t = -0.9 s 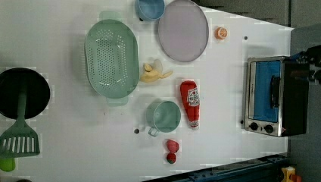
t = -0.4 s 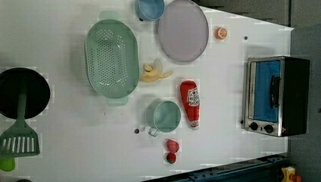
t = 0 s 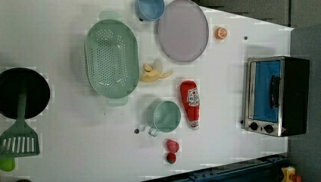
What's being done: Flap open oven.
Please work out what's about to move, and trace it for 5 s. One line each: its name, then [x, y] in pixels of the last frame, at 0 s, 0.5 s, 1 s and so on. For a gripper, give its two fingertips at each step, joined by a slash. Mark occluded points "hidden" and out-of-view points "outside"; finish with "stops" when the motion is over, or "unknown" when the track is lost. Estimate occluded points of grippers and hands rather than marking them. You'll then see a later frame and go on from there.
blue oven door with black handle: [265, 92] [265, 92] [265, 92] [265, 92] [265, 92] [265, 92] [265, 92] [265, 92] [264, 92] [257, 91] [245, 90]
robot gripper: outside [298, 118]/[298, 115] [301, 105]/[301, 102] [295, 103]/[295, 100] [289, 98]/[289, 95] [283, 99]/[283, 96] [277, 97]/[277, 94] [275, 96]/[275, 93] [271, 95]/[271, 92] [254, 92]/[254, 89] [232, 93]/[232, 90]

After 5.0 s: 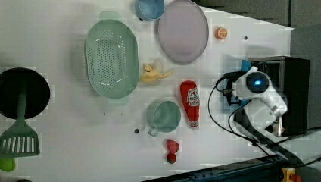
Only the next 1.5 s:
robot gripper: [230, 94]/[230, 90] [228, 94]/[228, 91] [225, 91]/[225, 88] [238, 79]/[239, 73]

